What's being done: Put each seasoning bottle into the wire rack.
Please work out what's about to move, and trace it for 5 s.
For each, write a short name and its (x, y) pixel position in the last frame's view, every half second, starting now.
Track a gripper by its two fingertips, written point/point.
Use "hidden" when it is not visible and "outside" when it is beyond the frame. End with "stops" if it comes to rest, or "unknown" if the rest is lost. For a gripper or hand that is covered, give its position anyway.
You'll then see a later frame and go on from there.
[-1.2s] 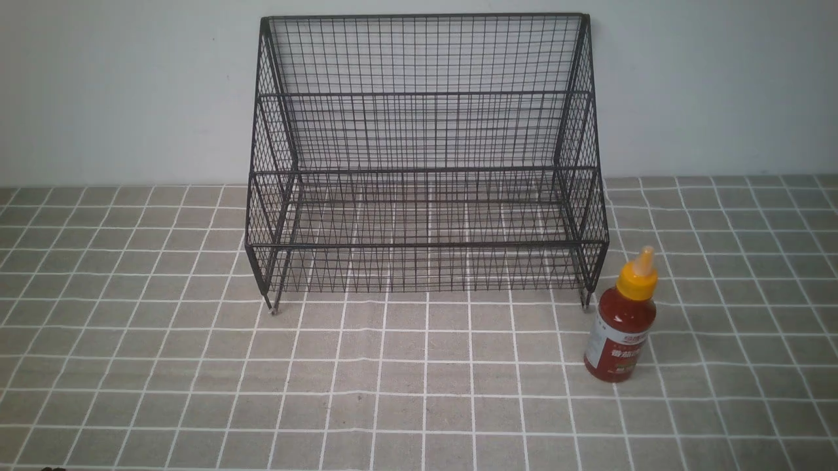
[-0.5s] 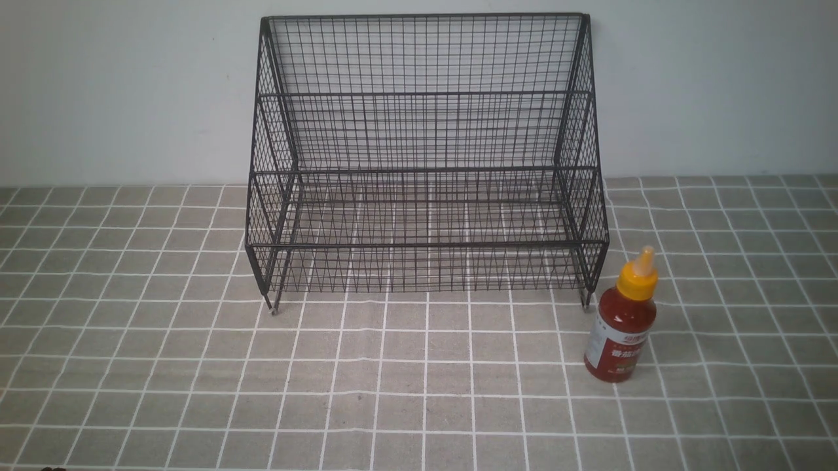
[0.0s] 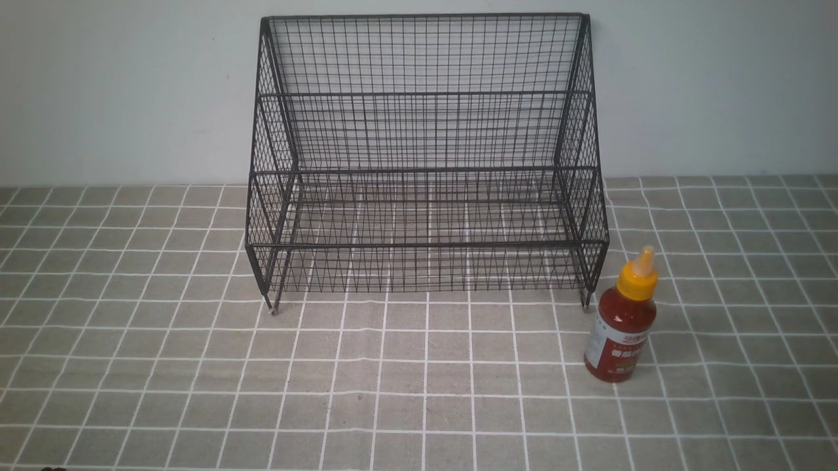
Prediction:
red sauce bottle with yellow cap: (622, 323) (622, 323) (622, 323) (622, 323) (622, 323) (633, 308) (638, 249) (559, 149) (536, 209) (530, 218) (525, 225)
robot's right gripper: outside outside (795, 279)/(796, 279) (703, 266)/(712, 264) (626, 275)/(681, 259) (618, 286)/(646, 279) (645, 177)/(678, 170) (554, 89)/(584, 85) (519, 172)/(545, 166) (521, 181)/(571, 164) outside

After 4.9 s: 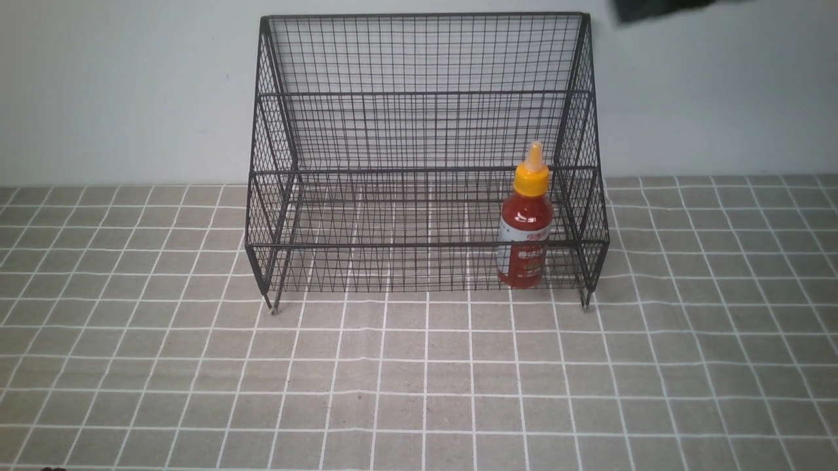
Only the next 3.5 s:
robot's right gripper: (624, 9)/(649, 4) outside outside outside outside stops

